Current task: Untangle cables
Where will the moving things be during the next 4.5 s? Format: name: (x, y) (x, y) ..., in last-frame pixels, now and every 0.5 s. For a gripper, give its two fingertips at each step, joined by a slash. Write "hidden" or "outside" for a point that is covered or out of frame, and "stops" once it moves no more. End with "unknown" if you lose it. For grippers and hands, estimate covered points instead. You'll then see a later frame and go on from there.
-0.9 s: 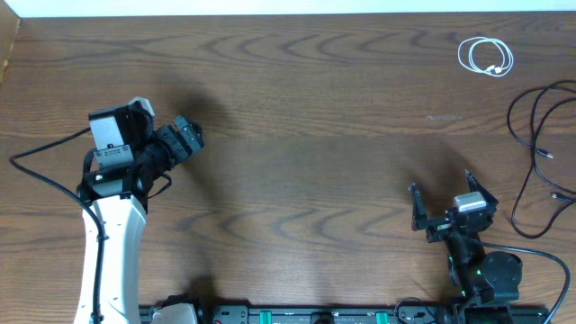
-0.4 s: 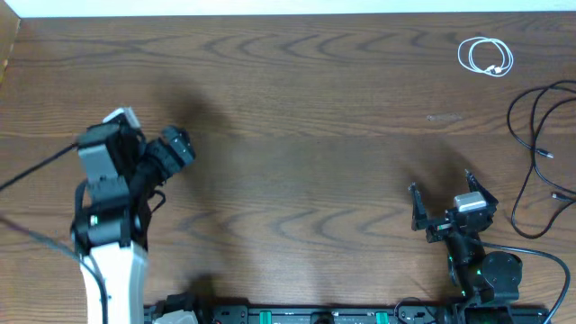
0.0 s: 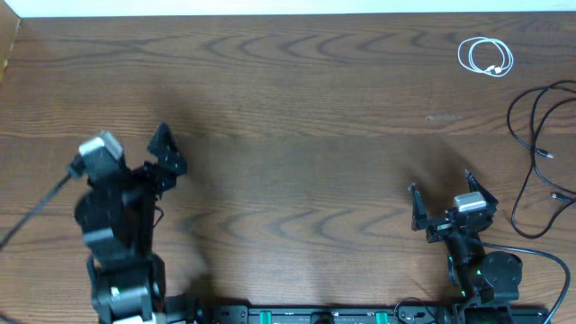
robot's left gripper: (122, 145)/(165, 126) (144, 170)/(189, 162) (154, 180)/(201, 176) (156, 186)/(202, 181) stops

